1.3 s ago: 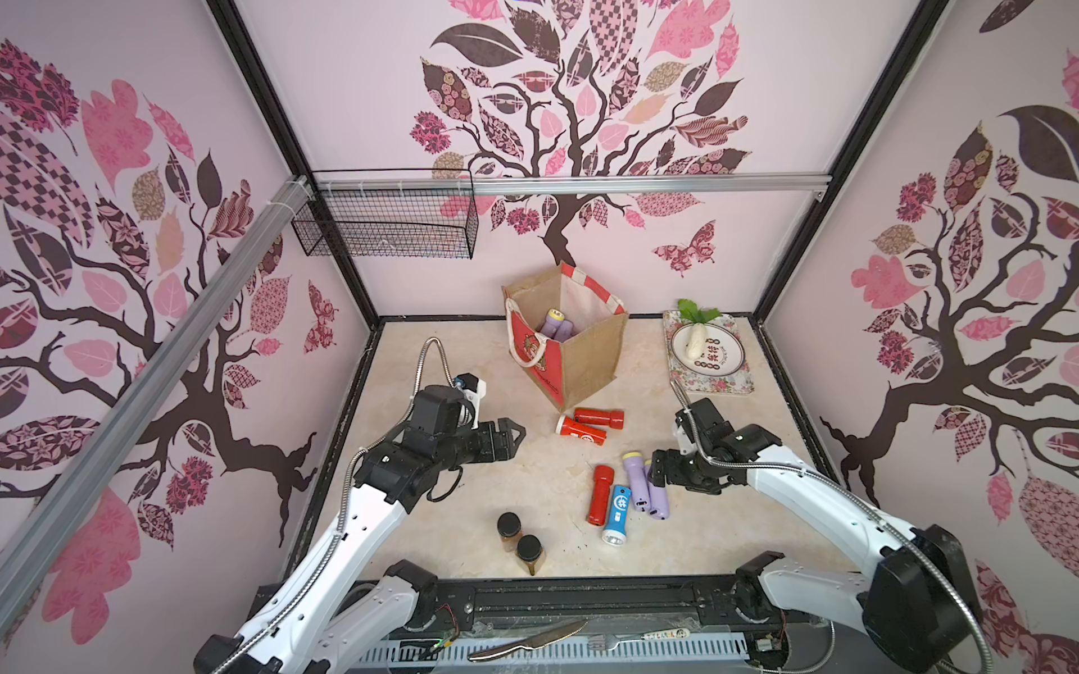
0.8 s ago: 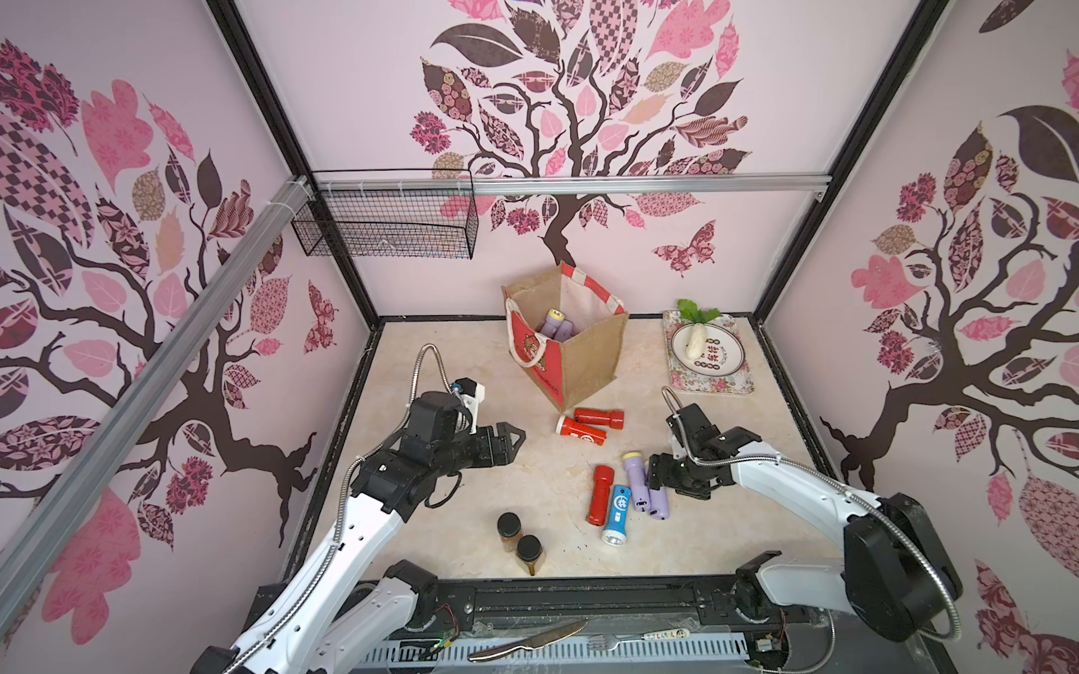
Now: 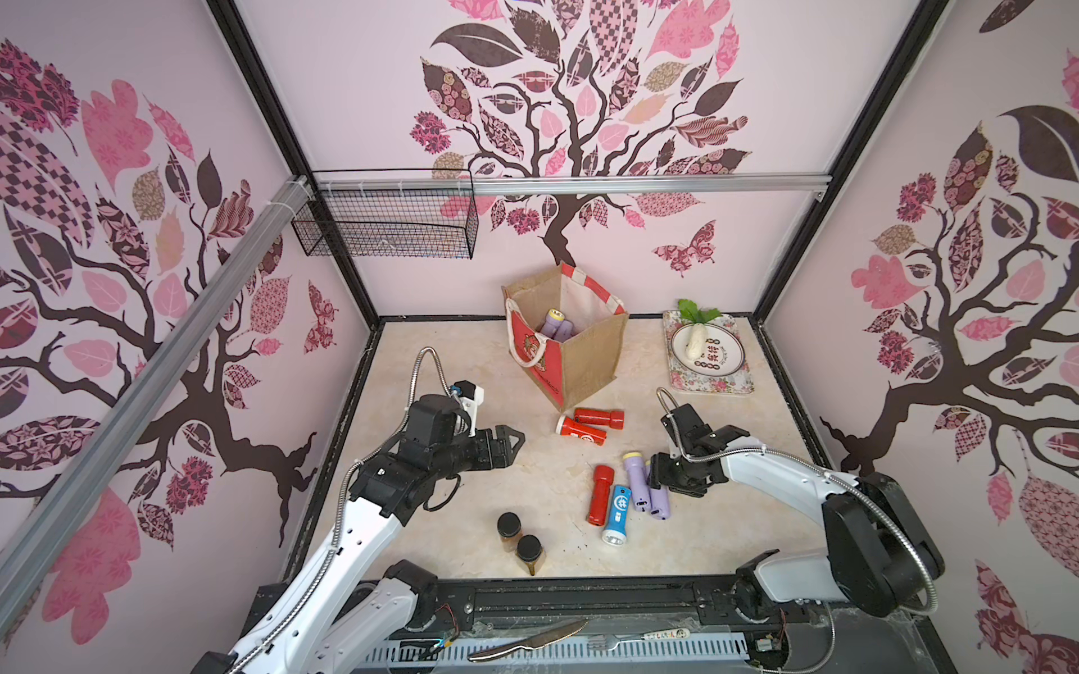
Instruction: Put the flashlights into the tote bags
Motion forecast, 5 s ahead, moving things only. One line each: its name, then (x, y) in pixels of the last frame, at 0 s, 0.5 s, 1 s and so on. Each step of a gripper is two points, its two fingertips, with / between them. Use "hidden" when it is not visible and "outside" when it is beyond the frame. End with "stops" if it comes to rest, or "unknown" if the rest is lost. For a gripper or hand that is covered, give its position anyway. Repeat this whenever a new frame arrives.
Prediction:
purple flashlight: (659, 490) (660, 474) (662, 458) (660, 432) (647, 370) (614, 319) (589, 290) (574, 295) (565, 305) (566, 312) (563, 329)
robot's right gripper: (649, 482)/(676, 488) (652, 483)/(672, 487) (655, 482)/(671, 485) (650, 424)/(666, 426) (637, 357)/(652, 357) (603, 308)/(617, 308) (577, 278)/(590, 280) (562, 283)/(574, 286) (556, 294)/(569, 297) (556, 294)/(573, 298) (553, 286)/(579, 291)

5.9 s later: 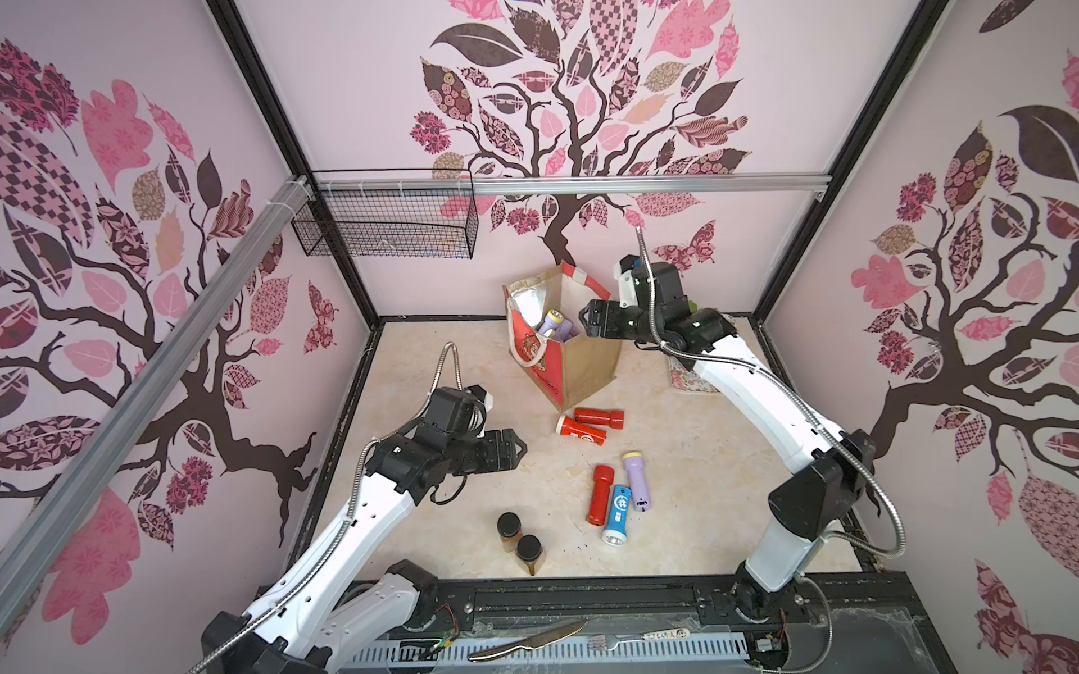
red flashlight with white rim: (582, 430) (582, 430) (582, 430) (582, 430) (582, 430) (582, 430) (580, 431) (568, 441) (547, 451) (544, 434) (555, 374)
robot's left gripper: (493, 454)/(526, 450) (509, 457)/(541, 450) (522, 451)/(554, 438) (546, 447)/(575, 433) (569, 435)/(595, 421) (566, 436)/(588, 421) (568, 438)/(591, 423) (560, 450)/(574, 442) (543, 465)/(555, 460) (539, 442)/(551, 439) (555, 373)/(569, 372)
robot's right gripper: (579, 315)/(613, 317) (607, 370)/(645, 366) (631, 415)/(669, 409) (645, 436)/(684, 429) (649, 439)/(688, 430) (654, 437)/(694, 427) (655, 436)/(695, 427) (658, 437)/(699, 427) (660, 436)/(701, 426) (656, 426)/(698, 417) (650, 406)/(692, 400)

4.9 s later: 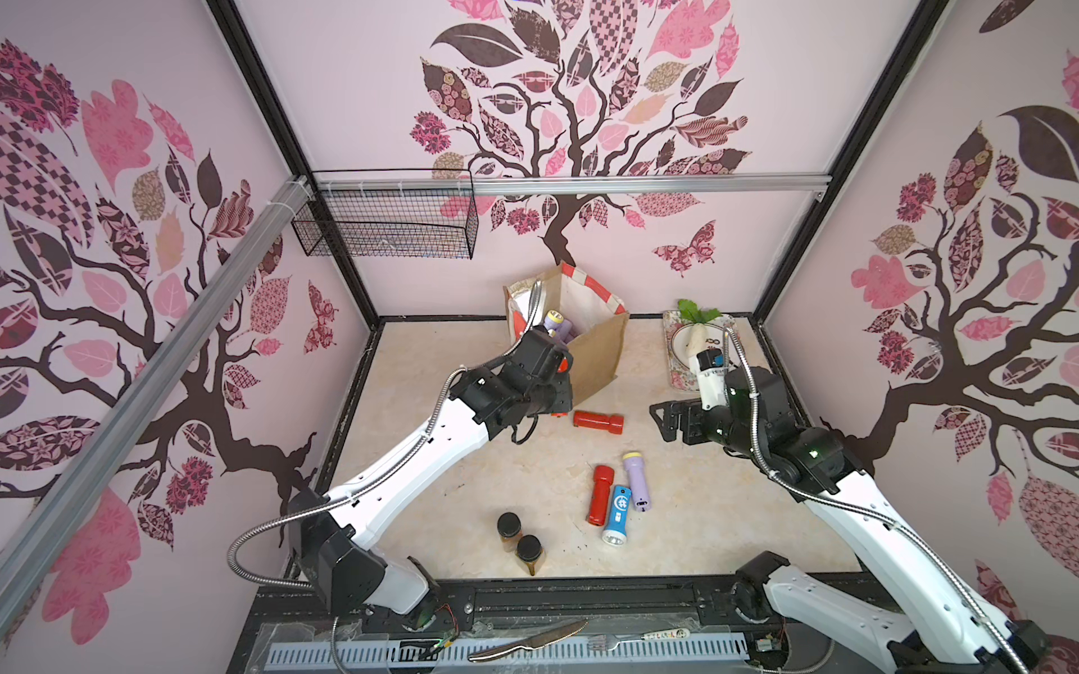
red flashlight with white rim: (553, 389) (563, 315) (562, 296) (560, 310) (561, 323) (563, 330) stops
robot's left gripper: (552, 390)/(566, 389) (561, 328)/(574, 326) (557, 299)/(569, 297) (555, 313)/(566, 311) (545, 303)/(568, 299) (547, 292)/(573, 290) (566, 371)/(593, 380) (568, 414)/(594, 428) (572, 435)/(595, 448) (564, 476)/(588, 481) (571, 488)/(595, 492)
robot's right gripper: (651, 409)/(692, 403) (648, 400)/(689, 395) (650, 409)/(693, 405) (651, 406)/(694, 401) (650, 405)/(694, 400) (649, 403)/(692, 400) (658, 432)/(698, 434) (661, 446)/(701, 450) stops

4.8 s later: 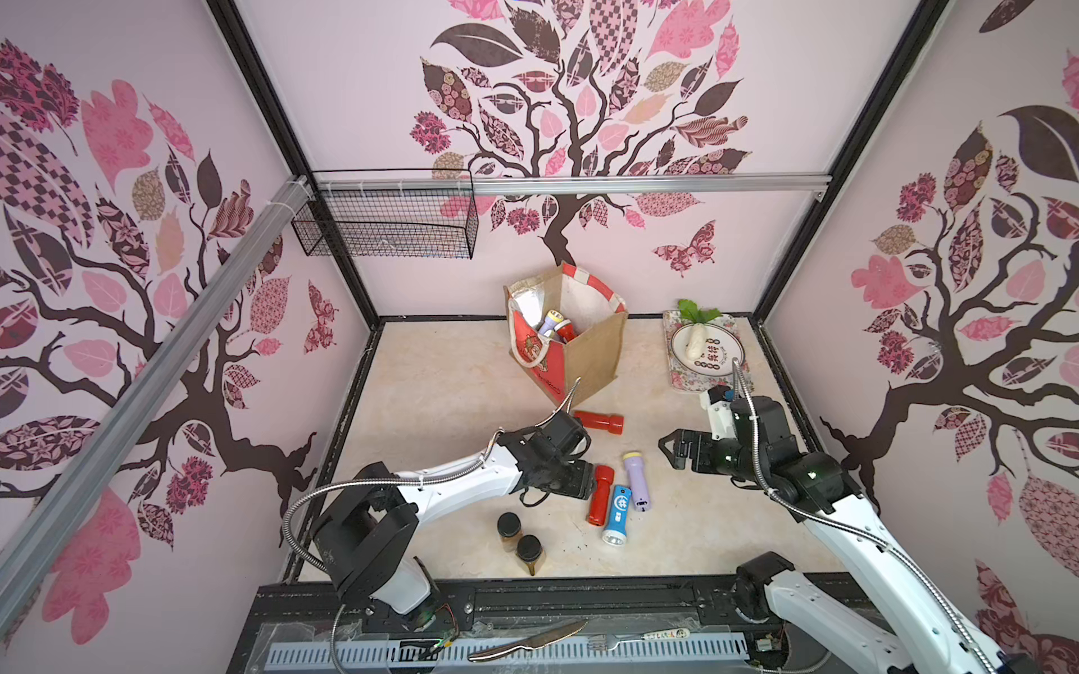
red flashlight: (600, 494) (607, 496) (607, 497) (604, 496) (592, 492) (581, 481) (570, 436) (568, 361) (568, 319) (566, 302) (564, 311)
purple flashlight: (637, 480) (642, 479) (654, 479) (649, 479) (653, 479) stops
robot's left gripper: (570, 483)/(595, 488) (573, 496)/(597, 500) (582, 493)/(605, 497) (589, 493)/(612, 497) (580, 494)/(598, 498) (572, 491)/(587, 494) (563, 443)/(580, 444) (562, 354)/(579, 353) (563, 311)/(577, 308) (555, 293)/(567, 288) (554, 301)/(566, 296)
robot's right gripper: (660, 443)/(698, 447) (661, 443)/(699, 446) (661, 444)/(699, 446) (661, 444)/(699, 446) (661, 444)/(699, 446) (661, 444)/(699, 446) (656, 433)/(692, 435) (650, 413)/(685, 415) (650, 401)/(685, 401) stops

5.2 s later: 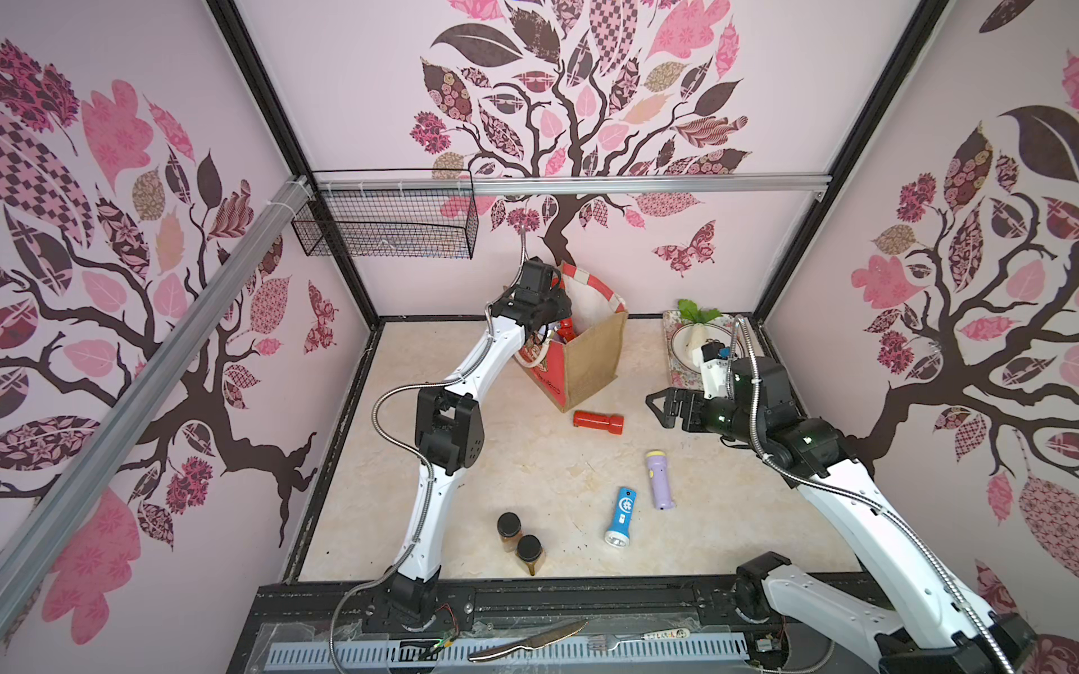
robot's left gripper: (552, 304)/(565, 299) (547, 296)/(565, 290) (540, 278)/(561, 271) (526, 281)/(550, 274) (503, 330)/(529, 325) (493, 393)/(521, 389) (487, 418)/(519, 416) (489, 423)/(520, 417) (490, 428)/(521, 422) (490, 435)/(517, 429) (489, 435)/(515, 430)
robot's right gripper: (647, 399)/(683, 401) (648, 398)/(684, 401) (649, 398)/(685, 401) (650, 400)/(687, 402) (648, 401)/(684, 404) (639, 407)/(674, 410) (626, 412)/(658, 415) (607, 413)/(637, 415) (600, 404)/(630, 404) (594, 406)/(623, 406) (595, 416)/(622, 417)

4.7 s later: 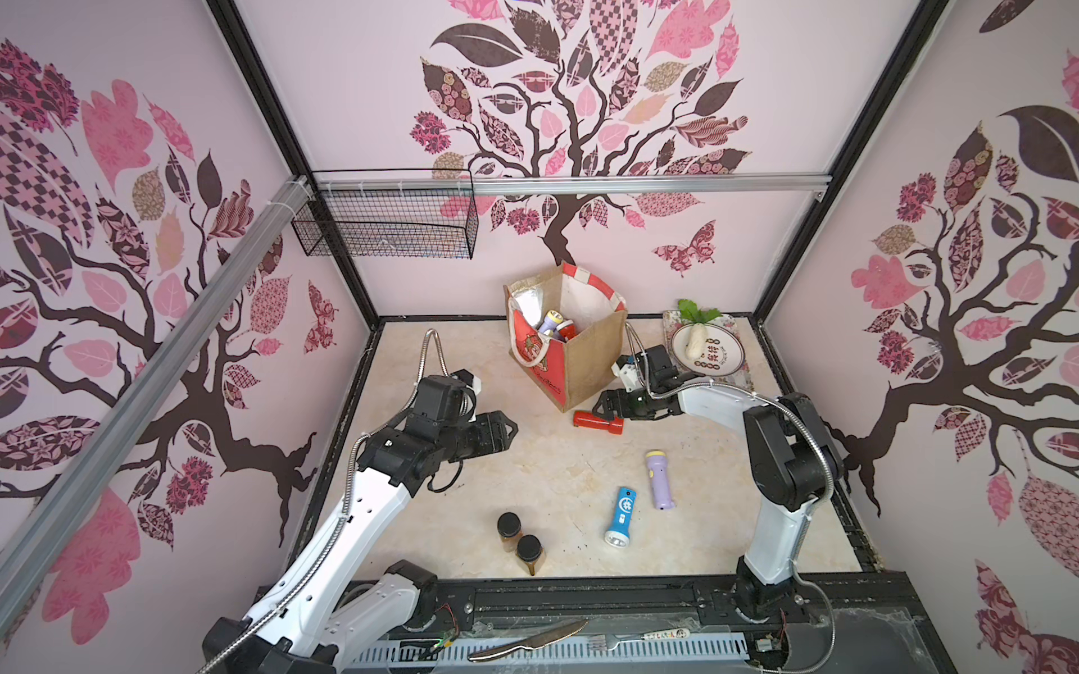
robot's left gripper: (489, 435)/(516, 429) (488, 437)/(514, 432) (487, 446)/(513, 440) (484, 450)/(511, 445) (484, 452)/(511, 447) (484, 452)/(511, 447) (483, 454)/(510, 449) stops
robot's right gripper: (594, 411)/(622, 412) (597, 424)/(623, 425) (597, 438)/(624, 439) (597, 426)/(629, 427) (590, 400)/(618, 404) (588, 415)/(615, 420) (578, 439)/(605, 437) (576, 438)/(606, 434) (577, 433)/(603, 429) (587, 434)/(602, 431) (598, 442)/(613, 439)

